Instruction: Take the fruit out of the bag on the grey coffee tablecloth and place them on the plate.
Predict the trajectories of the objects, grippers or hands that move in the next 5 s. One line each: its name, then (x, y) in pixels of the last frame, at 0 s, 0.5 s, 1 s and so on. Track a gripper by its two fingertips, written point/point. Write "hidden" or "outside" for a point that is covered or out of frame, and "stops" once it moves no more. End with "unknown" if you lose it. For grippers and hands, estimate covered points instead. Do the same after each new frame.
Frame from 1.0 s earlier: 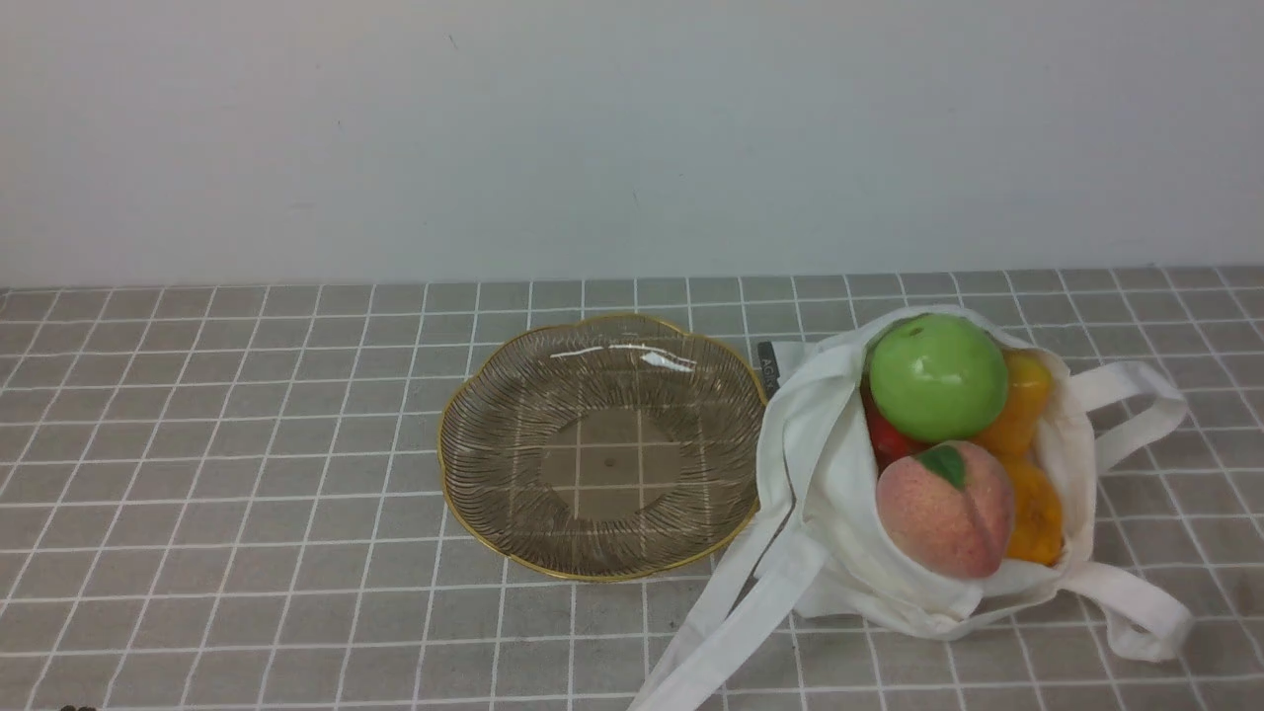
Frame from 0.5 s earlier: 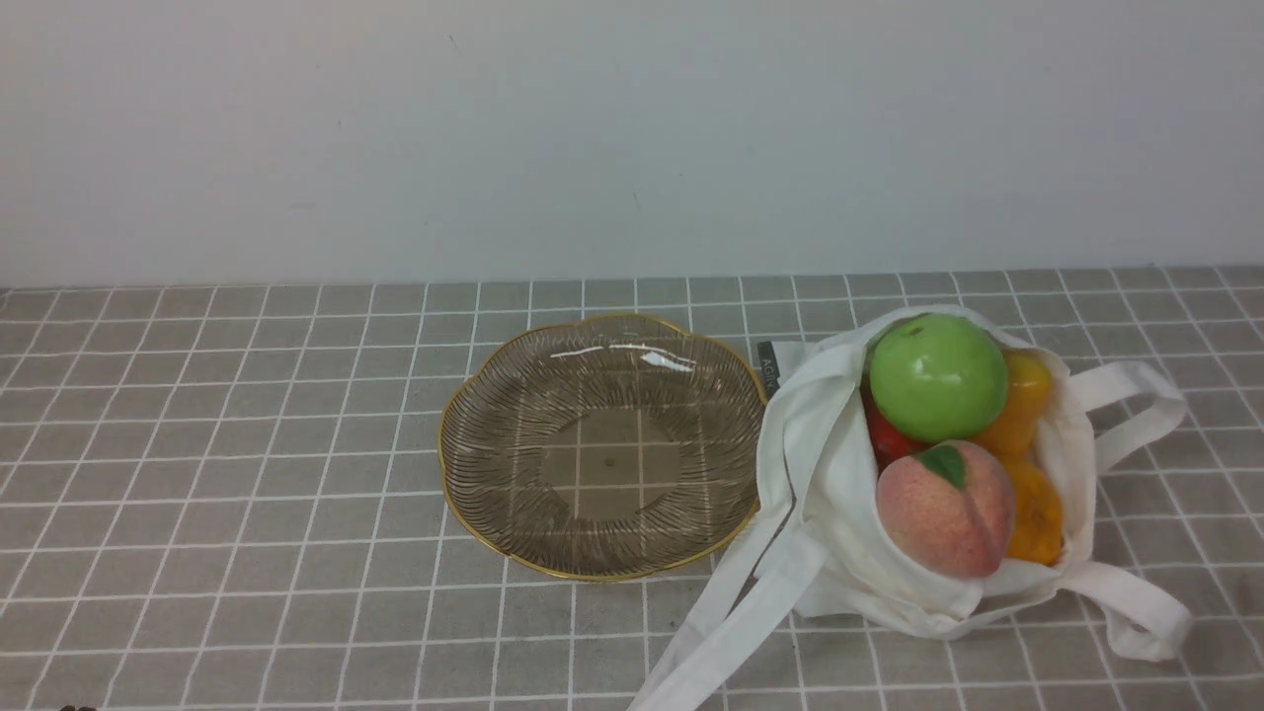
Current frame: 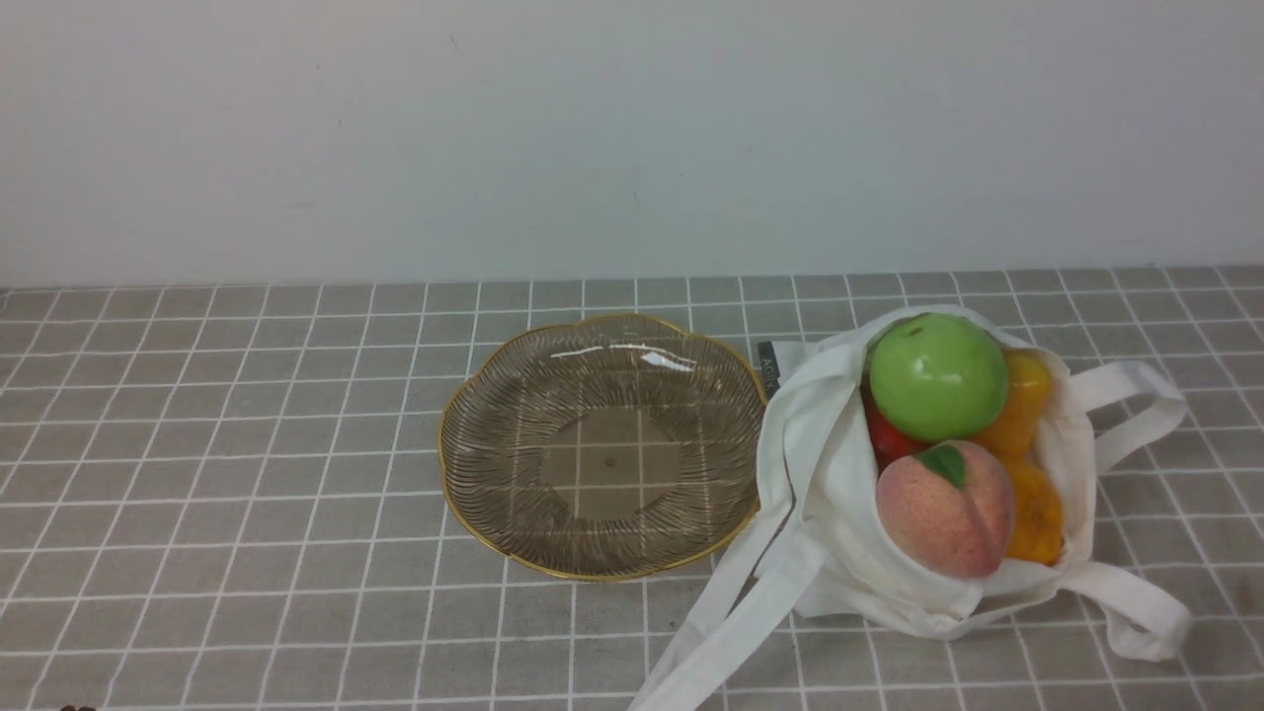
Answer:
pink peach with green leaf: (946, 510) (946, 510) (946, 510) (946, 510) (946, 510) (946, 510) (942, 514) (937, 518) (943, 470) (839, 368) (638, 360)
green apple: (938, 377) (938, 377) (938, 377) (938, 377) (938, 377) (938, 377) (941, 380) (945, 383) (956, 417) (961, 478) (954, 521)
robot's right gripper: outside outside outside outside outside (994, 528)/(1031, 523) (917, 501)/(1020, 484) (900, 513)/(993, 498) (938, 509)/(1030, 488) (734, 325)/(810, 305) (613, 351)/(684, 325)

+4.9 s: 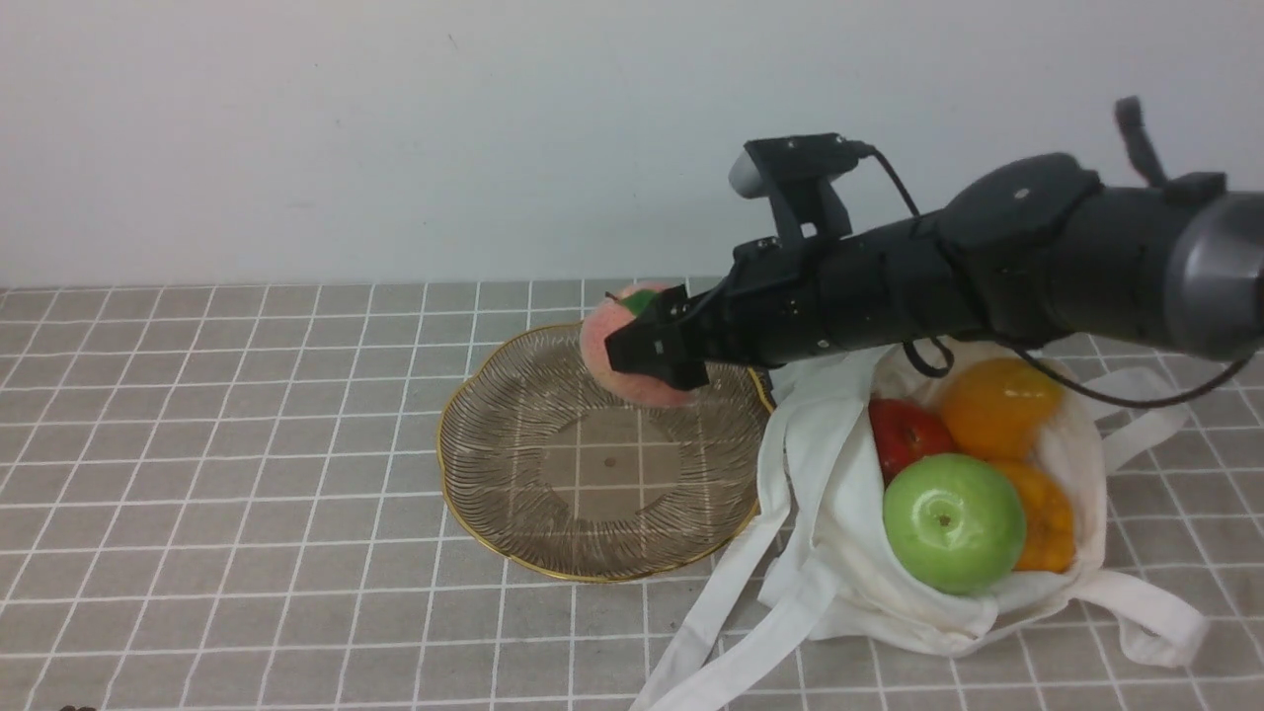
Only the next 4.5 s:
pink peach with green leaf: (642, 346) (622, 419) (628, 448) stops
robot's right gripper: (621, 350)/(689, 327) (626, 375)/(695, 332) (760, 283)/(801, 256) outside outside outside outside outside stops

